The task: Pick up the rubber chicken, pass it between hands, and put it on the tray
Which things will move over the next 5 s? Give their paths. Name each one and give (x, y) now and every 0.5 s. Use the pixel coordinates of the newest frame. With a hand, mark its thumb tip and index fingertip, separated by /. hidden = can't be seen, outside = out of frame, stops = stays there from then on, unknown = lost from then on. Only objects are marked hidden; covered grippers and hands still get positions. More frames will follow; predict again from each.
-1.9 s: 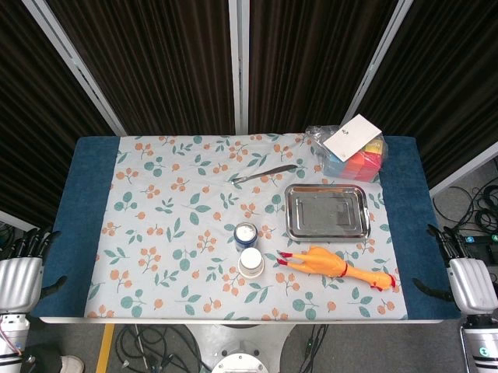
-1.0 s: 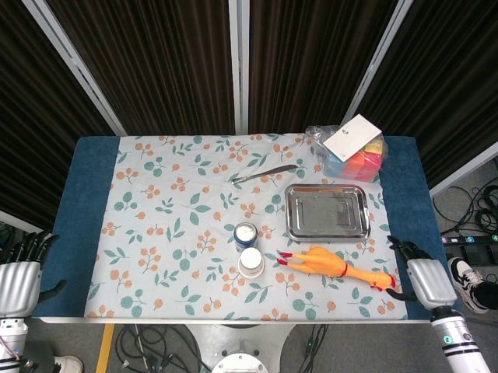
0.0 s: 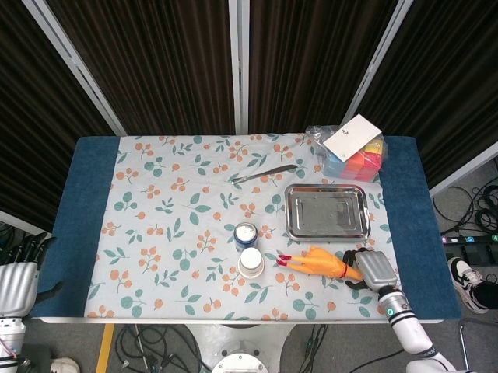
orange rubber chicken: (335, 267) (340, 258) (333, 230) (284, 210) (242, 196) (224, 193) (218, 194) (215, 198) (213, 197) (216, 190) (216, 190)
left hand: (62, 282)/(56, 238) (71, 276)/(64, 231) (104, 252)/(100, 201) (152, 229)/(155, 175) (182, 224)/(188, 171) (197, 218)/(200, 168) (200, 212)/(202, 171) (196, 207)/(198, 180) (194, 206)/(196, 177) (197, 201)/(200, 166) (200, 202)/(202, 169)
right hand: (346, 282)/(345, 261) (353, 268)/(351, 250) (353, 240)/(349, 220) (305, 218)/(298, 198) (262, 204)/(256, 185) (242, 201)/(237, 183) (235, 203)/(232, 186) (232, 207)/(229, 190) (231, 209)/(229, 192) (236, 200)/(234, 184) (235, 200)/(234, 185)

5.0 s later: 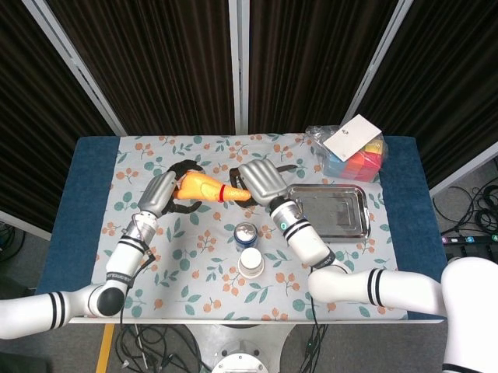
orange rubber chicken: (216, 190) (216, 194) (217, 195) (219, 195) (219, 196) (217, 198) (217, 201) (231, 197) (270, 195) (323, 203) (331, 208)
left hand: (200, 202)/(202, 169) (197, 204)/(200, 175) (197, 207)/(199, 179) (201, 208)/(205, 174) (204, 209)/(208, 176) (201, 209)/(206, 184) (200, 209)/(203, 182) (197, 215)/(199, 172) (175, 222)/(173, 170) (157, 226)/(152, 175) (158, 231)/(153, 180)
right hand: (235, 200)/(234, 185) (235, 204)/(233, 188) (237, 203)/(236, 187) (239, 202)/(236, 186) (238, 203)/(235, 186) (236, 206)/(233, 190) (235, 213)/(235, 197) (253, 207)/(252, 190) (292, 206)/(294, 190) (344, 216)/(349, 202) (348, 223)/(355, 206)

